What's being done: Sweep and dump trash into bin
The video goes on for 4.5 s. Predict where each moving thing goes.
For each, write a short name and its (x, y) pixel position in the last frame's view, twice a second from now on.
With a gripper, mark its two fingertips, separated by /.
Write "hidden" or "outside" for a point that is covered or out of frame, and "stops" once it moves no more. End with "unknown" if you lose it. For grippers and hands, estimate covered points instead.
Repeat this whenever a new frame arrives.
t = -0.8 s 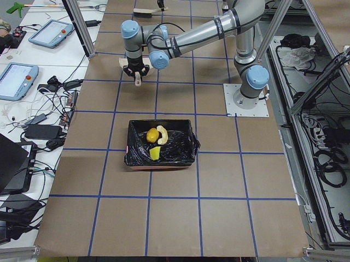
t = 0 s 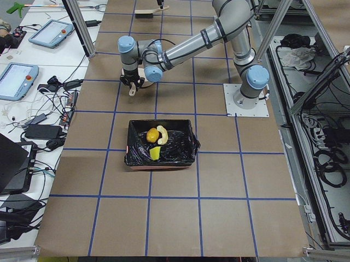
robot's left gripper: (132, 90)/(137, 90) (131, 92)/(136, 93) (129, 92)/(138, 93) (127, 84)/(142, 83) (141, 67)/(155, 60) (158, 54)/(166, 43) (171, 49)/(171, 37) (175, 48)/(174, 36) stops
robot's right gripper: (162, 11)/(163, 4) outside outside outside outside stops

